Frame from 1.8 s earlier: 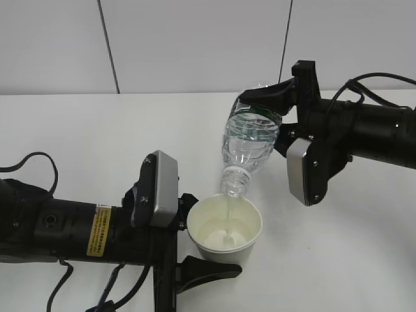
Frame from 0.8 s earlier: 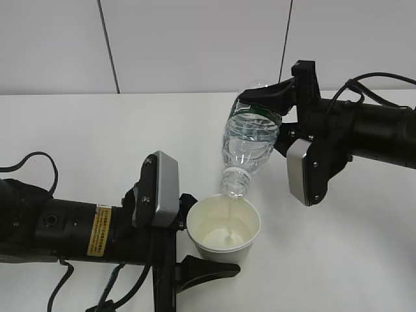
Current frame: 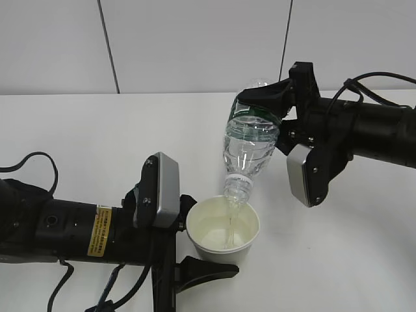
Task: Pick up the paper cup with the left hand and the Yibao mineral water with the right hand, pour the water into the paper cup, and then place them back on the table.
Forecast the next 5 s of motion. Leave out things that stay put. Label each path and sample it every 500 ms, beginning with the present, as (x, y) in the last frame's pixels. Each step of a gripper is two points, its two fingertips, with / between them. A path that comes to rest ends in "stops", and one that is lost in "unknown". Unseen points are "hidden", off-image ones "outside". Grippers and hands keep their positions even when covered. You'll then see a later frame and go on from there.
white paper cup: (223, 232) (223, 232) (222, 225) (218, 207) (211, 190) (193, 168) (154, 149) (139, 157) (141, 165) (143, 172) (142, 170)
clear water bottle with green label: (252, 135) (250, 133) (250, 125) (251, 99) (263, 78) (267, 74) (267, 80) (263, 104) (258, 132) (256, 144) (256, 150)
robot's left gripper: (229, 233)/(233, 268) (229, 233)/(233, 269) (228, 226)/(234, 260) (224, 209)/(233, 239) (219, 197)/(231, 223) (198, 167)/(213, 188) (154, 146)/(170, 163) (143, 164)/(159, 179) (144, 166)/(160, 181) (146, 174)/(162, 189) (144, 169)/(160, 184)
robot's right gripper: (252, 119)/(247, 95) (252, 120)/(248, 94) (250, 121)/(250, 92) (243, 117)/(252, 88) (252, 104)/(267, 82) (250, 99)/(267, 83) (248, 107)/(265, 94) (246, 129)/(262, 116) (241, 155)/(256, 143) (241, 164)/(255, 151) (241, 172)/(255, 159)

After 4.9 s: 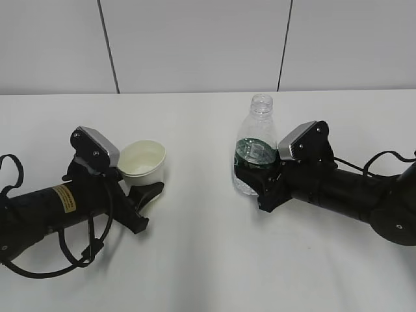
clear water bottle with green label: (256, 149) (256, 153) (256, 156) (255, 157) stops
robot's left gripper: (146, 170)/(161, 186) (144, 169)/(160, 184) (144, 170)/(160, 184) (144, 170)/(160, 184) (143, 172)/(159, 187) (138, 168)/(161, 189) (125, 183)/(149, 203) (111, 181)/(136, 201) (95, 171)/(120, 194) (62, 173)/(89, 196) (19, 154)/(55, 168)
robot's right gripper: (241, 169)/(256, 156) (241, 175)/(255, 163) (242, 176)/(257, 164) (237, 177)/(259, 158) (239, 187)/(261, 168) (243, 191)/(267, 173) (249, 202)/(272, 184) (267, 220)/(293, 201) (281, 224)/(308, 205) (285, 207)/(313, 188) (285, 206)/(313, 189)

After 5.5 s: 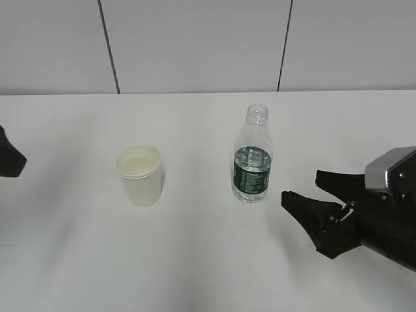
robot's left gripper: outside/(19, 159) outside outside stops
robot's right gripper: (287, 196)/(315, 179) (287, 193)/(316, 177) (286, 195)/(314, 177) (286, 194)/(314, 176) (287, 191)/(314, 173) (290, 199)/(318, 180) (337, 192)/(371, 171) (330, 172)/(364, 158) (331, 159)/(365, 145) (351, 143)/(390, 127) outside

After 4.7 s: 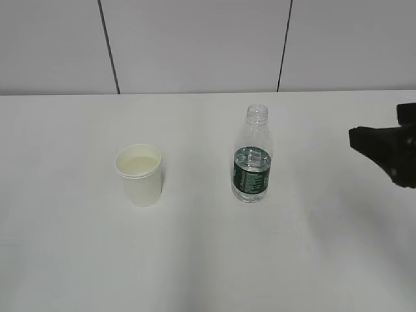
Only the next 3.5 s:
robot's right gripper: (356, 137)/(395, 117) outside outside stops

